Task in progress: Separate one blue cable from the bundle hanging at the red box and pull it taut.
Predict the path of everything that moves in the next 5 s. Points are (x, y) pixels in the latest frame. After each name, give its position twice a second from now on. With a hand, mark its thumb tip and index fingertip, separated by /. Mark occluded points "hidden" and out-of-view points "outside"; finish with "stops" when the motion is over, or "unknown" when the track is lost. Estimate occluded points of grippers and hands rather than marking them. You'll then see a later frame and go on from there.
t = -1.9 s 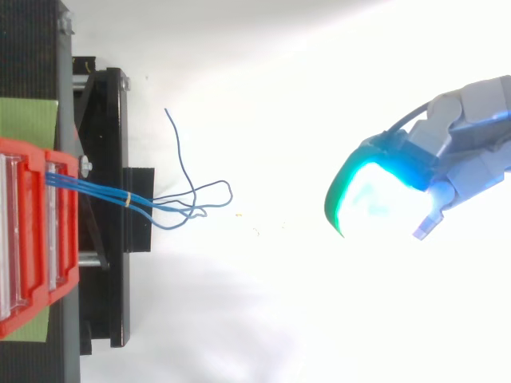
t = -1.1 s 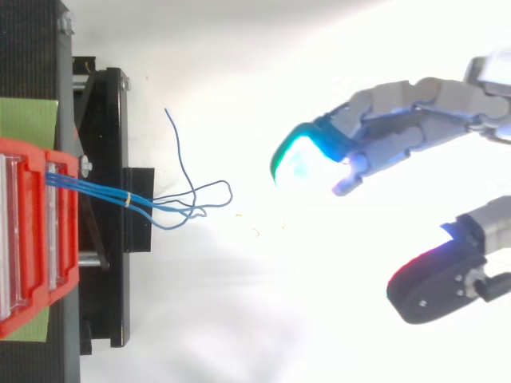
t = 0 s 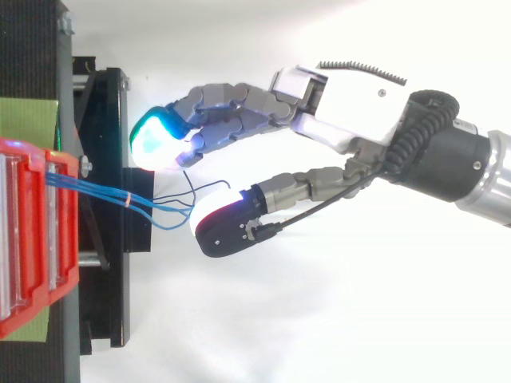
blue cable: (164, 203) (164, 203) (164, 206) (162, 210) (162, 214) (163, 212) (164, 211) (164, 199) (164, 179) (166, 187) (168, 189)
blue cable: (145, 202) (145, 202) (147, 203) (146, 207) (148, 212) (150, 211) (150, 210) (151, 199) (152, 182) (154, 190) (156, 195)
blue cable: (144, 199) (144, 199) (144, 202) (142, 206) (140, 211) (135, 218) (132, 231) (129, 226) stops
robot hand: (198, 235)/(147, 162) (159, 243)/(113, 199) (160, 275)/(110, 244) (162, 255)/(113, 237) (169, 232)/(121, 225) (175, 229)/(130, 224) (172, 247)/(129, 241) (171, 230)/(135, 232) (168, 201)/(143, 214) (166, 215)/(150, 223) (165, 209)/(155, 230)

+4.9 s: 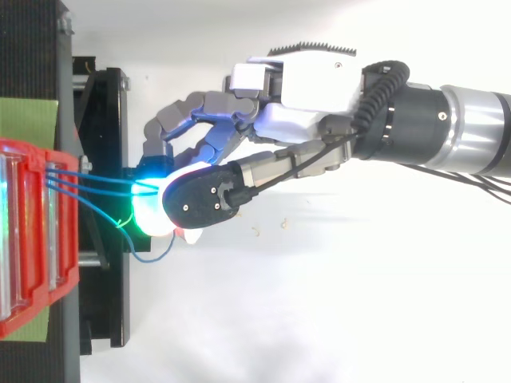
blue cable: (168, 189) (170, 189) (172, 188) (173, 181) (173, 170) (174, 160) (176, 161) (179, 165) (185, 163) (196, 152) (203, 147)
blue cable: (155, 195) (158, 198) (160, 203) (159, 202) (159, 194) (158, 187) (158, 200) (157, 219) (162, 222) (176, 201) (182, 197)
robot hand: (162, 204)/(155, 230) (178, 229)/(157, 229) (173, 226)/(164, 232) (163, 214)/(165, 226) (159, 209)/(160, 214) (155, 204)/(155, 202) (163, 217)/(159, 201) (175, 234)/(166, 204) (180, 228)/(173, 201) (176, 188)/(179, 192) (195, 211)/(185, 189)

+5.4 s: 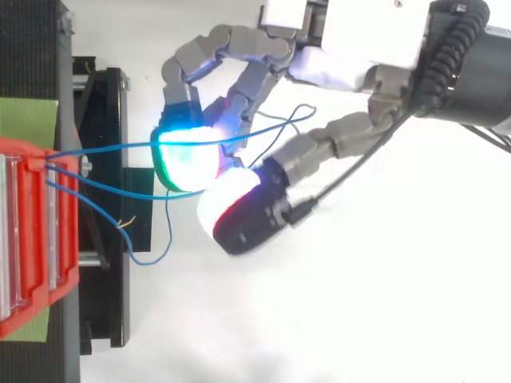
blue cable: (208, 143) (212, 139) (211, 134) (209, 130) (209, 131) (208, 139) (207, 146) (206, 163) (206, 175) (206, 180) (209, 181)
blue cable: (187, 194) (188, 186) (188, 184) (187, 183) (187, 181) (188, 186) (188, 188) (188, 192) (188, 197) stops
robot hand: (210, 230)/(190, 186) (183, 176)/(189, 182) (178, 166)/(190, 176) (174, 157)/(190, 170) (187, 175)/(192, 170) (180, 143)/(192, 178) (174, 145)/(191, 180) (181, 177)/(193, 188) (190, 200)/(194, 195) (201, 221)/(196, 197) (212, 227)/(204, 196)

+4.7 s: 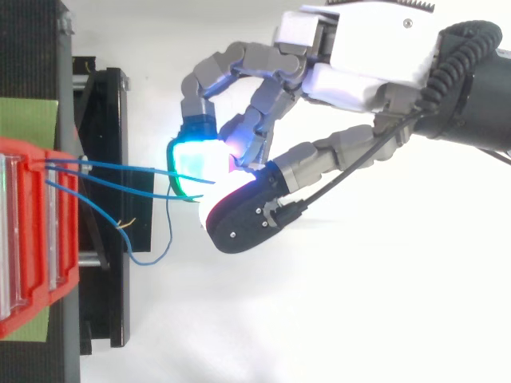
blue cable: (206, 181) (211, 180) (215, 179) (218, 179) (214, 179) (216, 185) (222, 199) (224, 207) (225, 207) (226, 207) (230, 207)
blue cable: (190, 197) (192, 199) (195, 201) (189, 206) (160, 221) (152, 209) (147, 207) stops
robot hand: (207, 231)/(197, 196) (215, 224)/(208, 195) (223, 216)/(219, 195) (228, 210)/(226, 193) (229, 212)/(222, 192) (246, 216)/(236, 202) (256, 231)/(248, 217) (259, 240)/(252, 224) stops

